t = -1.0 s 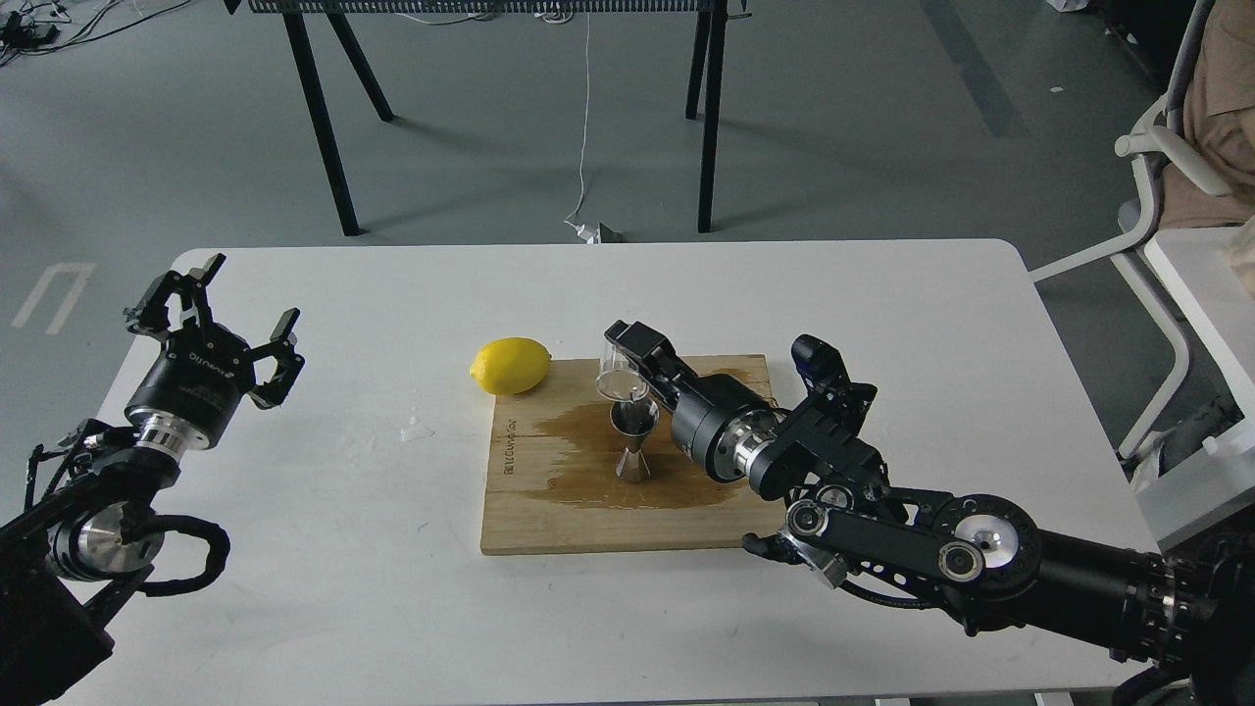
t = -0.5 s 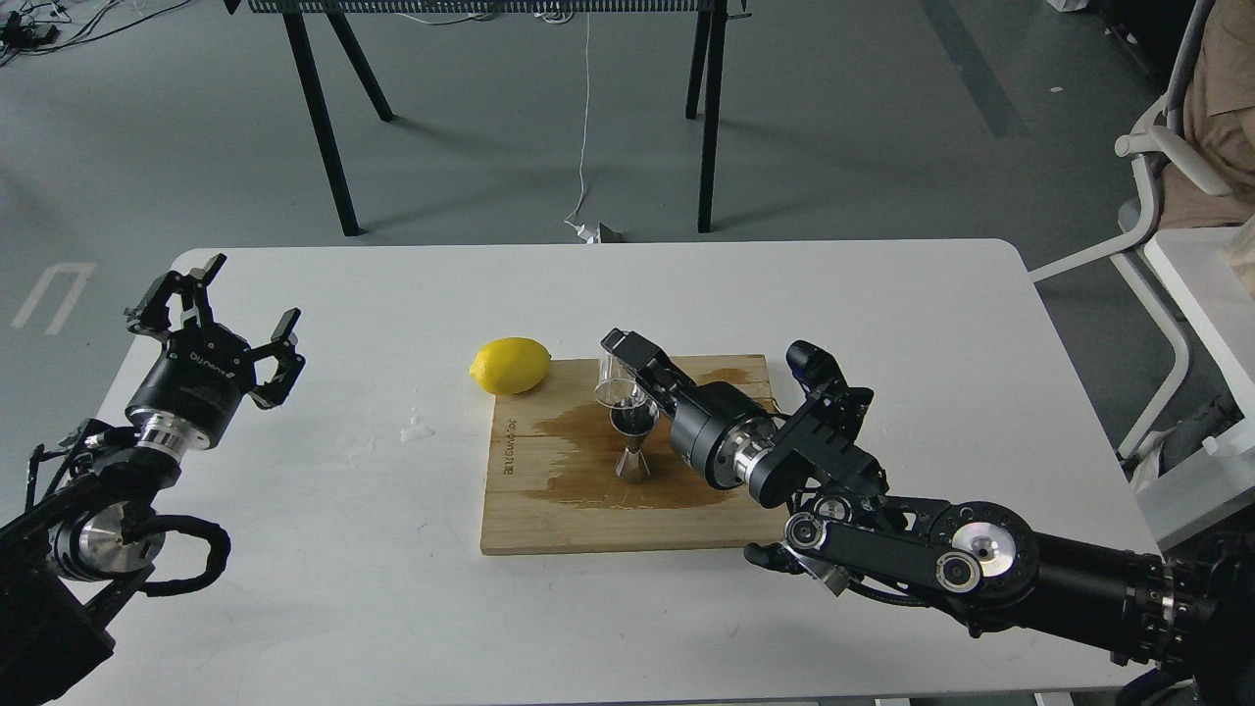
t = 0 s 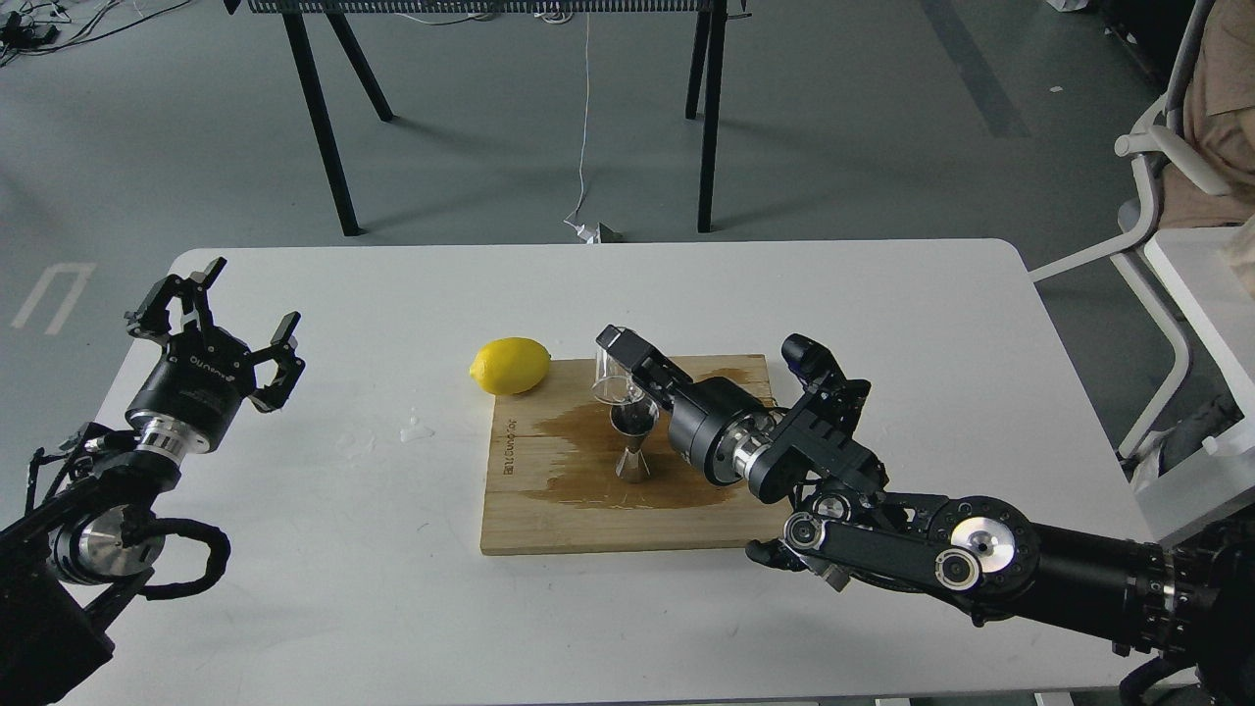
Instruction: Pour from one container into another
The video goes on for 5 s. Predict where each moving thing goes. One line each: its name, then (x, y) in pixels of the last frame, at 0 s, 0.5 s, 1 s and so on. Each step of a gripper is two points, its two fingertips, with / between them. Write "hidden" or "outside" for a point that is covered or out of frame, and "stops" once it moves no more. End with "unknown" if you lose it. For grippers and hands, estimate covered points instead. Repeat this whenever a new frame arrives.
small clear glass cup: (616, 373) (618, 373) (620, 373) (660, 346) (731, 320) (886, 337) (963, 414) (949, 421) (938, 422) (935, 420) (931, 430)
robot's right gripper: (605, 334)/(627, 357) (608, 335)/(631, 356) (609, 333)/(631, 354) (643, 312)/(658, 340) (751, 279)/(743, 316) (918, 321)/(884, 346) (977, 410)/(939, 416) (959, 416)/(920, 422) (951, 418)/(910, 424) stops

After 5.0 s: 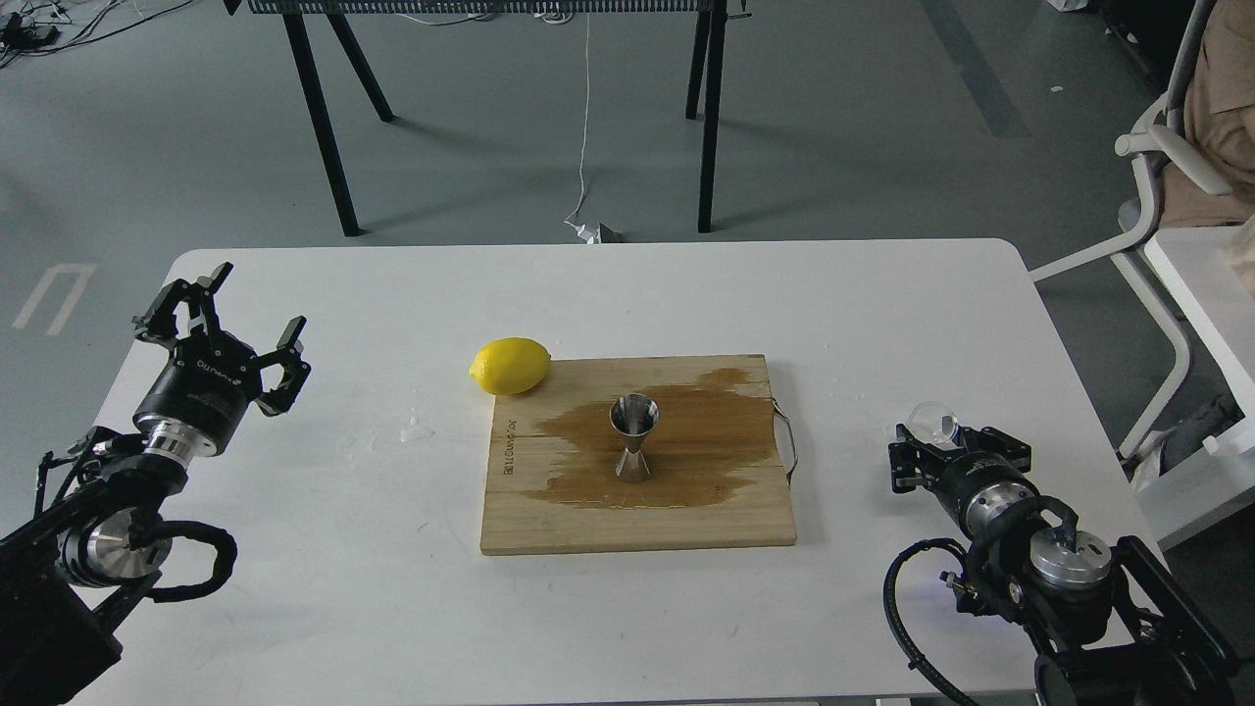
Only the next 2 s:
robot's right gripper: (949, 421)/(906, 428) (959, 421)/(894, 431) (966, 420)/(891, 432) (970, 395)/(892, 412) (1020, 225)/(927, 267)

